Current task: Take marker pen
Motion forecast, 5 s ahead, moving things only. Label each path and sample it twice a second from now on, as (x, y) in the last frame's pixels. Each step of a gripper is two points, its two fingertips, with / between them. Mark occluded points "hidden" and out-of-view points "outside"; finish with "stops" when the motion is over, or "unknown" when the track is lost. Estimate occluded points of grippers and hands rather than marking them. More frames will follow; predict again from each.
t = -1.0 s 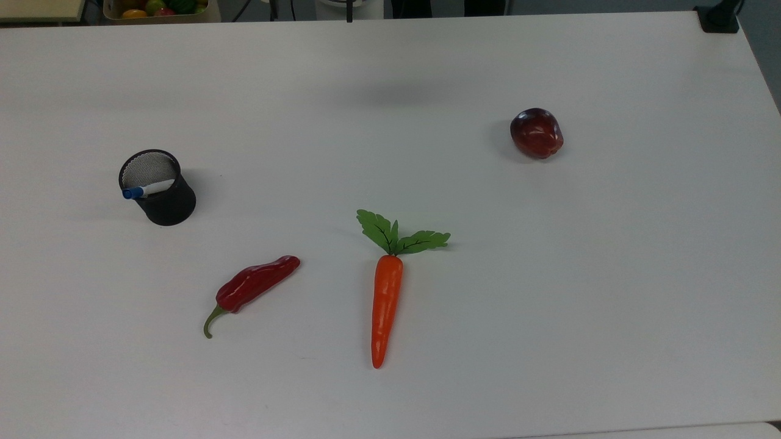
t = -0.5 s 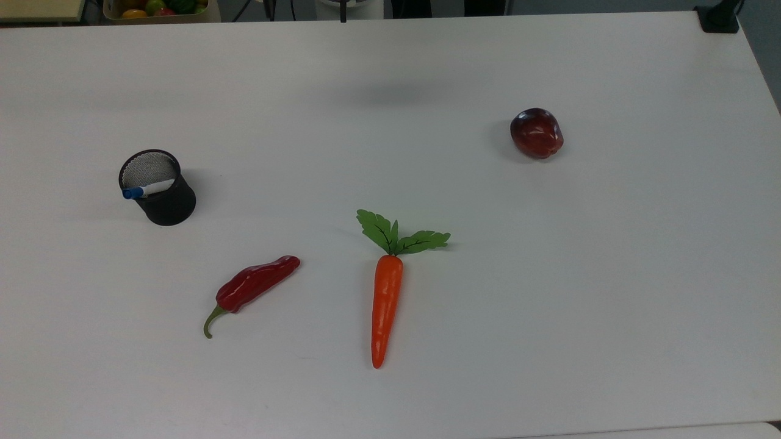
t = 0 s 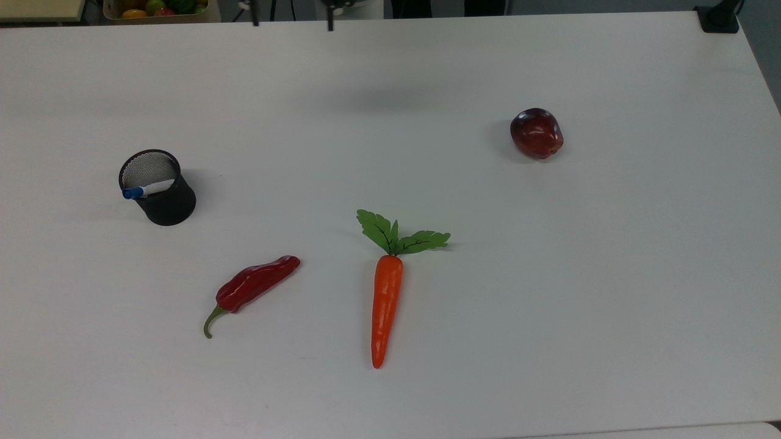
white marker with blue cap: (155, 188) (155, 188) (155, 188) (155, 188) (154, 187) (150, 186) (141, 186) (118, 150) (177, 133) (279, 118) (372, 100)
gripper: (259, 22)/(326, 25) (158, 59)/(224, 66) (108, 115)/(169, 127) (108, 166)/(148, 175) (121, 189)/(143, 194) (126, 194)/(138, 196) (119, 191)/(130, 193) (85, 145)/(98, 148) (125, 124)/(138, 128) (274, 118)/(287, 120) (368, 116)/(379, 116)

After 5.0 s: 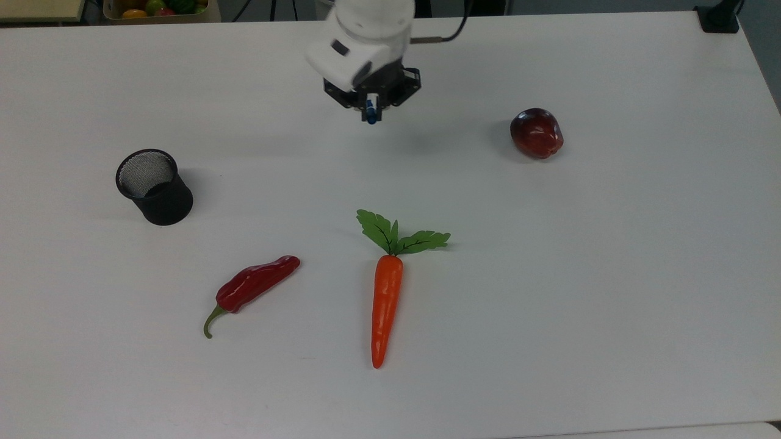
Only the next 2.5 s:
white marker with blue cap: (372, 99) (377, 127) (366, 142) stops
gripper: (364, 116)/(376, 116) (375, 153)/(386, 152) (360, 167)/(372, 167) (339, 165)/(388, 165) (327, 157)/(383, 157) (303, 65)/(366, 69)

